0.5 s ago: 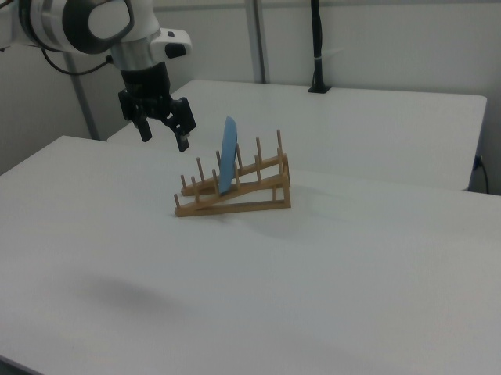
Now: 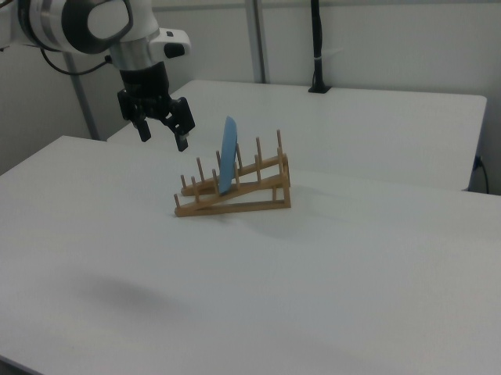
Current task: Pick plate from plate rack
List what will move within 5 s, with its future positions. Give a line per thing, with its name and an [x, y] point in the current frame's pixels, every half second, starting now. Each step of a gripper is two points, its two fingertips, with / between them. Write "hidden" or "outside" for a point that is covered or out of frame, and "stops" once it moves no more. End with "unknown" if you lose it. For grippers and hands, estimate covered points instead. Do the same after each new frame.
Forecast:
blue plate: [228, 155] [228, 155] [228, 155] [228, 155] [228, 155] [228, 150] [230, 137] [231, 124] [202, 150] [180, 182] [181, 229]
gripper: [183, 149]/[149, 140] [182, 149]/[148, 140] [189, 146]/[152, 141] [231, 131]/[197, 128] [240, 147]/[210, 144] [241, 156]/[225, 154] [236, 150]/[232, 149] [234, 125]/[231, 125] [209, 134]/[206, 133] [192, 174]/[188, 173] [201, 228]/[197, 225]

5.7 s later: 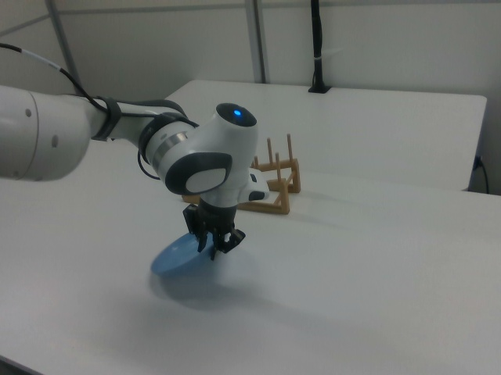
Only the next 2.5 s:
gripper: [214, 256]/[204, 250] [228, 263]/[195, 243] [219, 203]/[187, 183] [178, 162]/[149, 144] [186, 144]/[154, 130] [201, 143]/[167, 132]

